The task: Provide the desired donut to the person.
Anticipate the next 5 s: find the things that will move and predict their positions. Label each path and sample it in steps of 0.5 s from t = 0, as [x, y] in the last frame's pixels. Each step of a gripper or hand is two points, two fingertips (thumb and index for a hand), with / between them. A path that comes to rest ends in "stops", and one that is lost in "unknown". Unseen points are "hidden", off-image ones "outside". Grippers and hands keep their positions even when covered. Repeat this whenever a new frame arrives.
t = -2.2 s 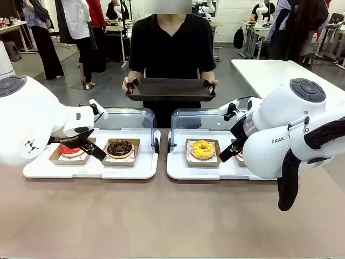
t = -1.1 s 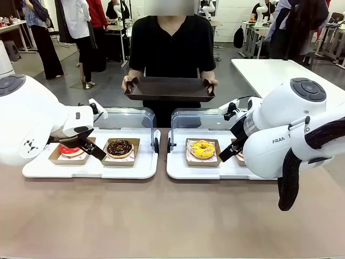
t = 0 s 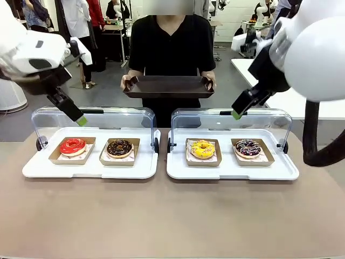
dark serving tray with handles: [169, 87] [169, 87] [169, 86] [169, 86] [168, 87] [167, 86] [167, 86] [167, 86] [164, 86] [161, 86] [159, 87]
left gripper: [84, 124]/[85, 122] [81, 119]/[83, 117] [61, 103]/[63, 100] [20, 79]/[26, 74] [0, 78]/[3, 70] outside outside outside outside outside outside
right gripper: [234, 118]/[233, 115] [236, 113]/[235, 111] [257, 84]/[256, 84] [318, 54]/[311, 60] [335, 72]/[325, 74] [336, 76]/[328, 76] [338, 79]/[332, 78] [339, 81]/[334, 79] stops
hand on the left: [130, 78]/[126, 89] [130, 77]/[126, 89] [130, 77]/[126, 88] [130, 77]/[126, 87] [126, 76]/[122, 86] [108, 71]/[105, 81] [89, 66]/[88, 75] [70, 67]/[68, 78] [62, 81]/[56, 98] [58, 84]/[55, 103] [56, 85]/[54, 102]
hand on the right: [208, 78]/[209, 89] [208, 78]/[210, 90] [207, 78]/[209, 89] [207, 78]/[209, 89] [206, 78]/[208, 90] [206, 78]/[208, 89] [206, 78]/[208, 89] [206, 78]/[207, 89] [203, 78]/[204, 89] [198, 78]/[200, 89] [197, 79]/[198, 90]

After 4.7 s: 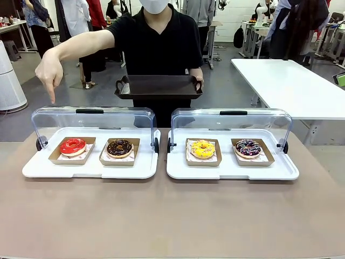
dark serving tray with handles: [159, 87] [159, 87] [165, 88] stops
left gripper: outside outside [4, 146]/[20, 125] [28, 156]/[42, 138] [42, 164]/[56, 146] [43, 166]/[56, 149] [45, 167]/[57, 151] [46, 169]/[58, 152] [46, 170]/[58, 155] [49, 170]/[58, 158] [52, 166]/[57, 160]
hand on the left: [56, 85]/[53, 103] [57, 85]/[54, 102] [63, 83]/[60, 100] [66, 83]/[63, 100] [67, 83]/[64, 101] [65, 83]/[62, 101] [65, 85]/[61, 102] [64, 85]/[60, 102] [64, 85]/[60, 102] [65, 85]/[62, 101] [83, 84]/[79, 98]
hand on the right: [197, 79]/[198, 89] [197, 80]/[199, 90] [204, 79]/[206, 90] stops

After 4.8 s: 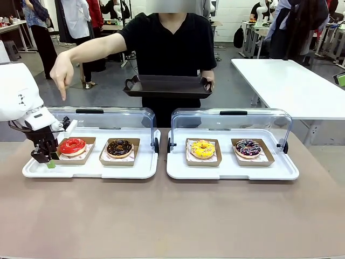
red glazed donut in a cardboard box: [72, 150] [71, 151] [69, 153] [57, 141] [49, 122] [48, 117] [49, 117] [52, 108] [77, 83] [106, 77] [125, 85]
dark serving tray with handles: [168, 86] [168, 87] [168, 88] [168, 87] [167, 86] [165, 87] [161, 91] [160, 95] stops
left gripper: [52, 167]/[58, 160] [53, 165]/[56, 161] [51, 163]/[53, 160] [31, 149]/[34, 145] [19, 131]/[22, 127] [19, 125]/[23, 121] [20, 126]/[23, 122] [23, 117]/[26, 113] [50, 93]/[53, 89] [85, 84]/[87, 81] [109, 90]/[111, 88]
hand on the left: [67, 85]/[64, 100] [105, 82]/[101, 95] [128, 80]/[124, 91] [127, 79]/[124, 90] [127, 77]/[123, 88] [120, 77]/[117, 89] [111, 80]/[109, 93] [108, 83]/[108, 96] [107, 84]/[107, 97] stops
hand on the right: [206, 79]/[208, 89] [207, 80]/[208, 90] [207, 80]/[208, 91] [207, 78]/[209, 89] [208, 76]/[209, 88] [210, 77]/[211, 90] [213, 80]/[212, 95] [213, 84]/[212, 100] stops

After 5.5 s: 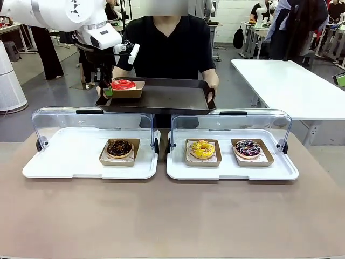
red glazed donut in a cardboard box: [125, 89] [123, 89] [123, 91] [122, 92] [124, 87] [134, 83] [141, 84] stops
dark serving tray with handles: [156, 96] [155, 96] [155, 95] [154, 96] [155, 92] [161, 86] [167, 87] stops
left gripper: [109, 95]/[111, 92] [108, 96]/[110, 92] [106, 97]/[111, 91] [103, 97]/[111, 87] [88, 92]/[98, 81] [28, 105]/[45, 88] [13, 118]/[30, 101] [13, 121]/[29, 104] [14, 117]/[30, 100] outside outside
hand on the left: [105, 85]/[105, 97] [103, 85]/[103, 97] [103, 84]/[103, 96] [103, 85]/[102, 97] [106, 81]/[104, 93] [118, 77]/[115, 88] [127, 78]/[123, 90] stops
hand on the right: [211, 86]/[209, 100] [209, 85]/[208, 100] [207, 84]/[207, 99] [206, 85]/[206, 100] [206, 82]/[205, 95] [204, 77]/[206, 88] [205, 79]/[208, 89] stops

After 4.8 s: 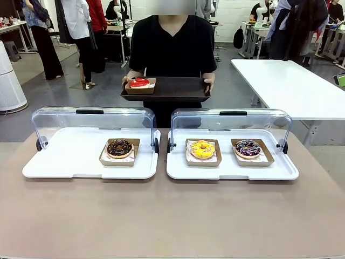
red glazed donut in a cardboard box: [140, 86] [141, 86] [139, 86] [139, 86] [137, 85] [132, 85] [131, 86] [132, 86] [135, 86] stops
dark serving tray with handles: [166, 89] [167, 89] [164, 89] [164, 88] [162, 87] [155, 87] [155, 88] [156, 88] [159, 89] stops
right gripper: [339, 81]/[334, 79] [339, 81]/[334, 79] [339, 81]/[334, 79] [339, 81]/[334, 79] [339, 81]/[334, 79] [339, 81]/[334, 79] [327, 86]/[323, 80] [273, 98]/[269, 92] [244, 137]/[241, 127] [243, 146]/[240, 134] [241, 147]/[239, 135]
hand on the left: [128, 79]/[125, 90] [128, 80]/[125, 90] [127, 81]/[124, 90] [127, 80]/[124, 90] [125, 80]/[122, 89] [120, 80]/[118, 89] [119, 81]/[117, 89] [120, 81]/[118, 90] [122, 81]/[120, 90] stops
hand on the right: [204, 80]/[207, 91] [205, 80]/[208, 91] [210, 79]/[208, 97] [198, 67]/[201, 74] [199, 90]/[199, 107] [196, 89]/[198, 108] [198, 88]/[201, 108] stops

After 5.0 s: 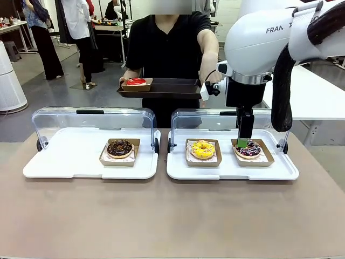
dark serving tray with handles: [161, 89] [161, 88] [161, 88] [161, 88] [161, 89] [161, 89] [161, 89] [161, 90] [164, 91] [166, 90] [168, 89]
right gripper: [241, 147]/[239, 135] [218, 152]/[217, 138] [198, 162]/[197, 147] [192, 162]/[191, 148] [192, 163]/[191, 149] [189, 167]/[189, 152] [190, 167]/[190, 153] [190, 172]/[190, 158] [189, 168]/[189, 160] [188, 164]/[188, 162] [186, 163]/[187, 161]
hand on the right: [201, 88]/[203, 108] [201, 88]/[203, 108] [201, 88]/[203, 108] [201, 88]/[203, 108] [201, 88]/[203, 108] [202, 89]/[203, 108] [203, 89]/[204, 107] [205, 77]/[208, 89] [205, 83]/[207, 93] [207, 82]/[208, 93] [208, 81]/[209, 92]

